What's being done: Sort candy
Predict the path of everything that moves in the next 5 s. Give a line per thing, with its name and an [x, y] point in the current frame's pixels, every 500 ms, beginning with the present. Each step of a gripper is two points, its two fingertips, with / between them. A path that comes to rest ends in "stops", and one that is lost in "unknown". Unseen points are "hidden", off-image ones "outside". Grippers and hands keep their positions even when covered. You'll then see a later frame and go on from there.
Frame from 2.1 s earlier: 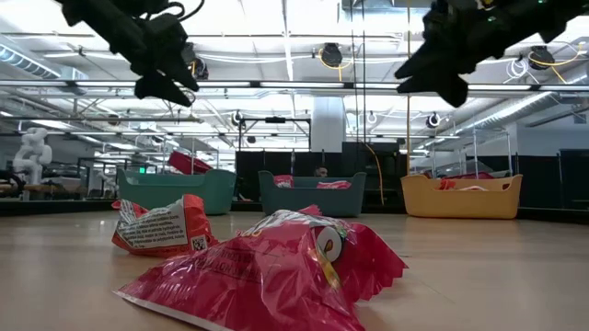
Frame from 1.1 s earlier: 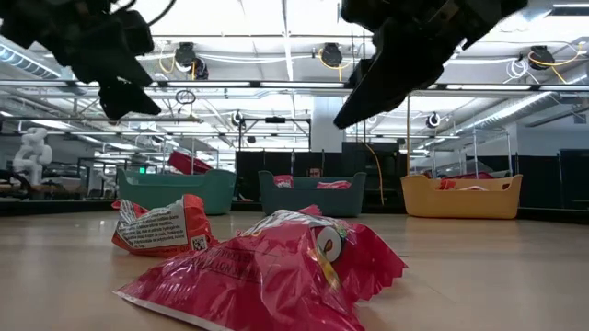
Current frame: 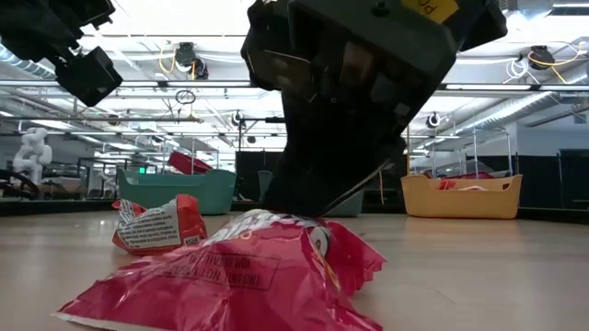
red candy packet: hidden hidden [307, 68] [294, 95] [313, 125] [314, 173] [308, 177] [303, 182] stops
robot's right gripper: [274, 279]/[279, 275] [306, 139]/[307, 140] [302, 77]/[303, 78] [287, 96]/[288, 96] [312, 115]/[312, 116] [314, 118]/[321, 122] [311, 116]/[323, 123] [302, 111]/[312, 117] [280, 82]/[282, 88] [278, 42]/[276, 56] outside/[284, 25]

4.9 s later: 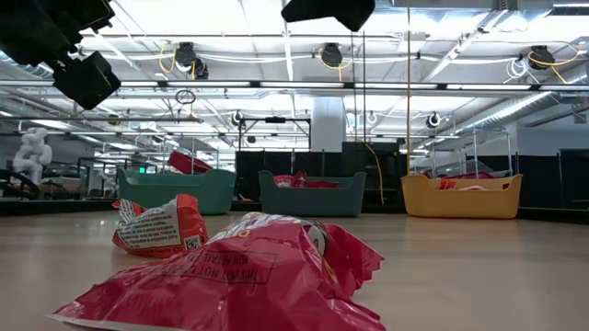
orange candy packet: [161, 227] [161, 227] [157, 222] [211, 202] [306, 177] [401, 151] [439, 165] [439, 182] stops
red Skittles packet: [234, 279] [232, 279] [231, 279] [229, 279] [228, 279] [226, 279] [224, 279] [223, 279] stops
robot's right gripper: outside/[286, 20] [185, 67]/[206, 96] [123, 241]/[163, 234] [200, 218]/[203, 217] [332, 147]/[333, 147] [410, 133]/[411, 133] [442, 153]/[449, 153] [441, 154]/[460, 154] [436, 156]/[453, 156] [411, 152]/[423, 155] [390, 120]/[395, 128]

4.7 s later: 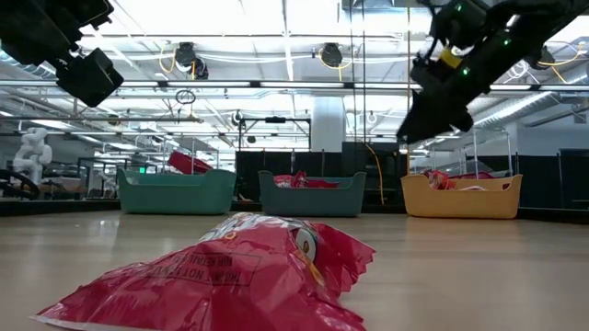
red Skittles packet: [219, 279] [218, 279] [218, 279] [217, 279] [211, 256] [197, 199] [208, 147] [249, 135] [285, 159] [305, 173] [318, 182]
robot's right gripper: [399, 140]/[408, 145] [389, 112]/[391, 121] [352, 102]/[351, 113] [262, 97]/[267, 118] [217, 266]/[244, 259] [215, 274]/[217, 273] [210, 130]/[210, 130] [250, 128]/[250, 128] [294, 157]/[294, 157] [310, 169]/[315, 170] [320, 139]/[329, 141]

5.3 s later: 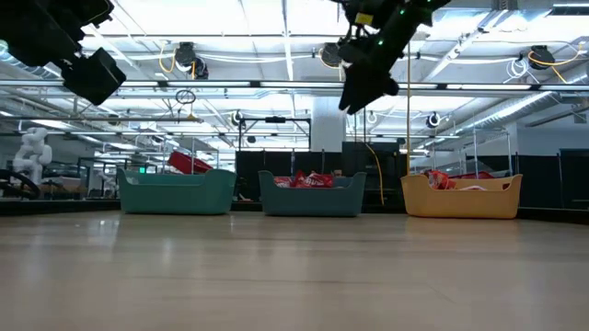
robot's left gripper: [113, 86]/[69, 49] [146, 80]/[120, 50] [162, 83]/[147, 58] [168, 87]/[156, 66] [167, 55]/[157, 36] [163, 63]/[151, 41] [156, 70]/[138, 45] [153, 82]/[132, 55] stops
robot's right gripper: [338, 111]/[346, 115] [344, 105]/[349, 111] [354, 123]/[356, 128] [374, 144]/[377, 148] [349, 130]/[350, 136] [346, 128]/[347, 134] [354, 132]/[355, 138] [359, 134]/[359, 140] [353, 137]/[354, 144] [394, 112]/[393, 122] [413, 101]/[412, 117]

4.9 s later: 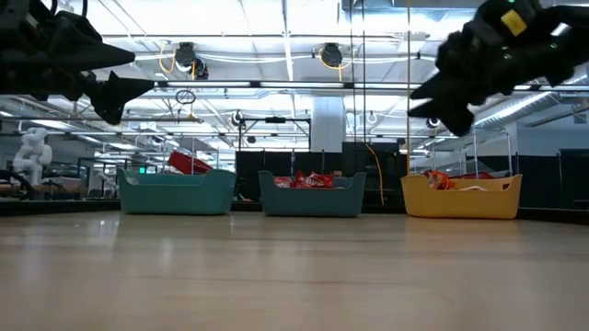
robot's left gripper: [152, 85]/[132, 59] [153, 86]/[132, 59] [153, 86]/[133, 59] [153, 86]/[133, 59] [153, 86]/[133, 59] [153, 86]/[133, 59] [154, 90]/[136, 66] [159, 93]/[150, 75] [160, 95]/[157, 81] stops
robot's right gripper: [405, 94]/[403, 109] [430, 106]/[430, 121] [451, 85]/[447, 100] [458, 81]/[452, 96] [465, 51]/[455, 68] [460, 82]/[453, 95] [459, 87]/[452, 100] stops

